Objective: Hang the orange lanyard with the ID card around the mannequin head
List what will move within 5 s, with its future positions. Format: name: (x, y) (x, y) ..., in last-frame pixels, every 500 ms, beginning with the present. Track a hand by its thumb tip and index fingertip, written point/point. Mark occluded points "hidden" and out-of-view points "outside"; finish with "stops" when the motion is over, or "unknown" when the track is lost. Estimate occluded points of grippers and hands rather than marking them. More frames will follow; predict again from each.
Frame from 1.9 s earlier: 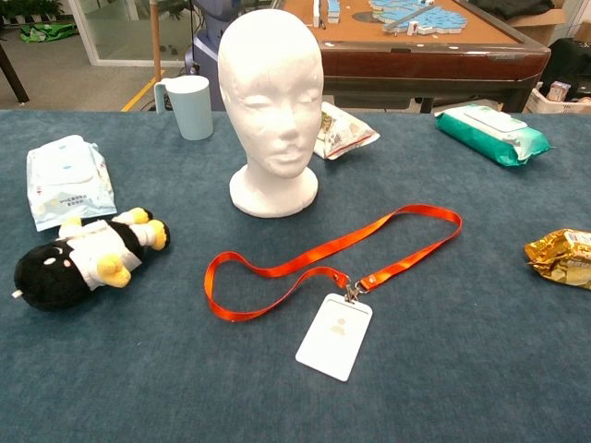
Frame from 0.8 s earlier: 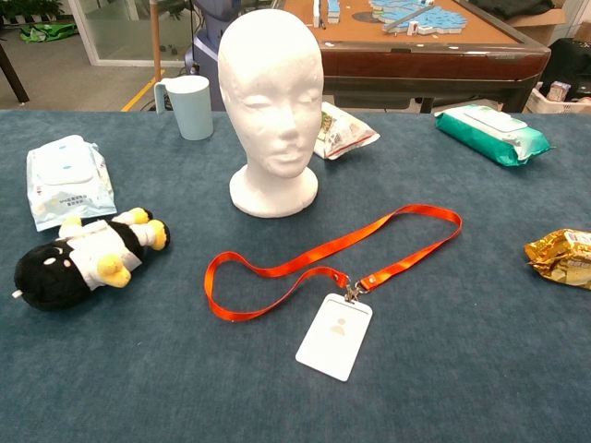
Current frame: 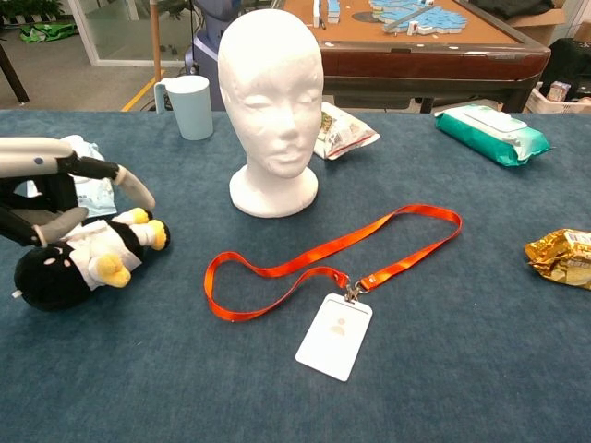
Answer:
orange lanyard with ID card: (332, 290) (332, 290) (332, 290) (332, 290) (307, 291) (284, 286) stops
penguin plush toy: (90, 258) (90, 258) (90, 258) (90, 258) (54, 258) (48, 258) (65, 266) stops
left robot hand: (86, 211)/(151, 207) (159, 249)/(220, 241) (188, 269)/(241, 264) (179, 268)/(224, 264) (106, 257)/(151, 252) (94, 249)/(131, 258) (110, 247)/(159, 218) (130, 234)/(162, 214) (152, 237)/(169, 222) (169, 242)/(172, 233) (175, 251)/(172, 242)

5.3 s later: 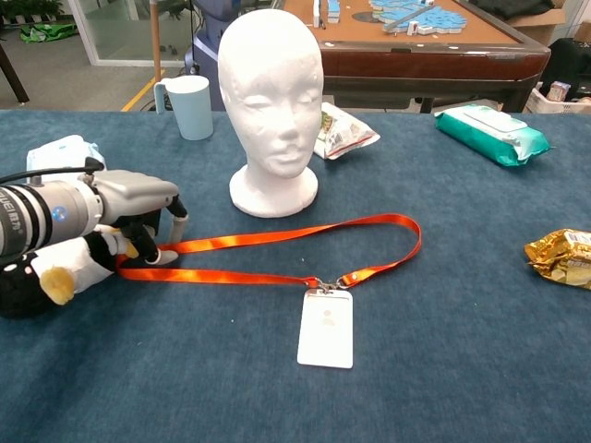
left robot hand: (175, 255)/(173, 245) (172, 254)/(175, 246) (174, 252)/(176, 245) (178, 249)/(178, 243) (184, 238)/(186, 231) (182, 238)/(183, 231) (181, 240)/(182, 233) stops
right robot hand: outside outside outside outside outside (551, 219)/(529, 177) (449, 225)/(438, 191) (393, 237)/(386, 206) (364, 234)/(363, 212) (354, 233)/(355, 216) (341, 238)/(343, 224)

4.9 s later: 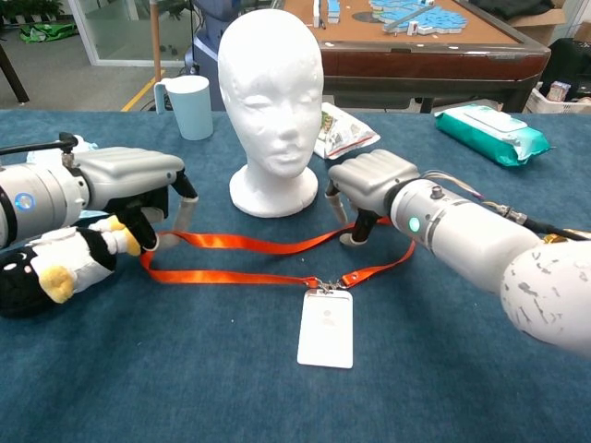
orange lanyard with ID card: (290, 286) (290, 286) (290, 283) (290, 271) (288, 219) (294, 180) (303, 148) (301, 142) (302, 141) (304, 156) (318, 207)
left robot hand: (177, 239)/(179, 232) (174, 239)/(177, 232) (174, 228)/(176, 220) (175, 191)/(176, 184) (170, 69)/(168, 61) (170, 18)/(167, 10) (177, 5)/(174, 0) (191, 10)/(187, 3) (196, 14)/(192, 7) (183, 20)/(187, 13) (149, 19)/(177, 16)
right robot hand: (343, 238)/(344, 223) (336, 235)/(339, 225) (339, 224)/(344, 217) (348, 198)/(353, 192) (371, 69)/(378, 61) (376, 4)/(381, 0) outside (372, 4)/(379, 0) (370, 5)/(376, 1) (363, 18)/(368, 4) (367, 36)/(362, 0)

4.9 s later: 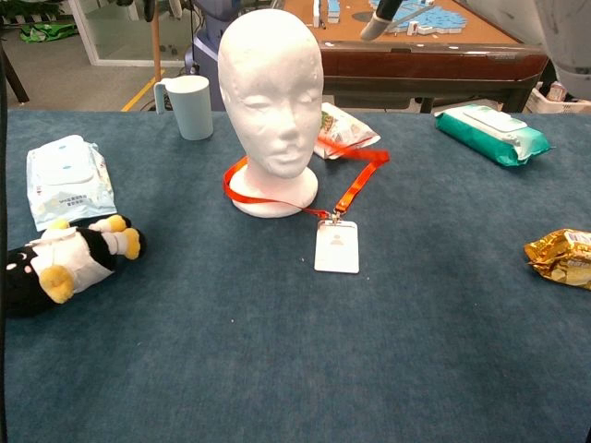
orange lanyard with ID card: (318, 206) (319, 209) (319, 210) (319, 210) (319, 210) (319, 210) (319, 210) (319, 210) (318, 215) (313, 236) (310, 245)
right robot hand: (364, 37)/(359, 0) (380, 31)/(373, 0) (435, 33)/(419, 0) (519, 95)/(473, 16) (512, 202)/(450, 131) (440, 223)/(391, 207) (401, 219)/(367, 216) (374, 213)/(347, 210) (358, 220)/(331, 220) (355, 245)/(324, 248) (390, 268)/(350, 268)

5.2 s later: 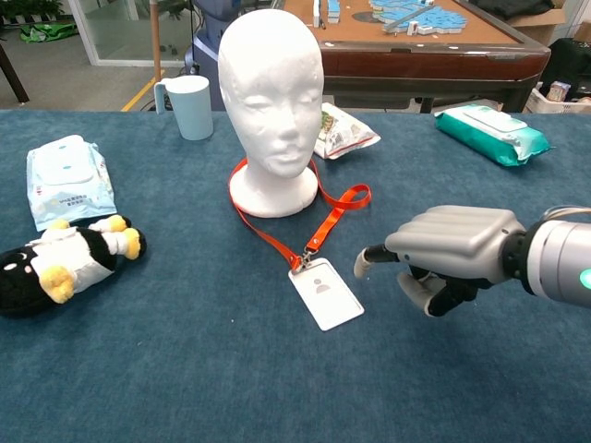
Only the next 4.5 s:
right robot hand: (402, 276)/(359, 275) (398, 298)/(355, 297) (398, 307)/(354, 305) (409, 305)/(365, 303) (403, 309)/(359, 308) (410, 304)/(366, 301) (391, 310)/(347, 309) (392, 297)/(346, 286) (490, 233)/(440, 196) (589, 189)/(545, 130)

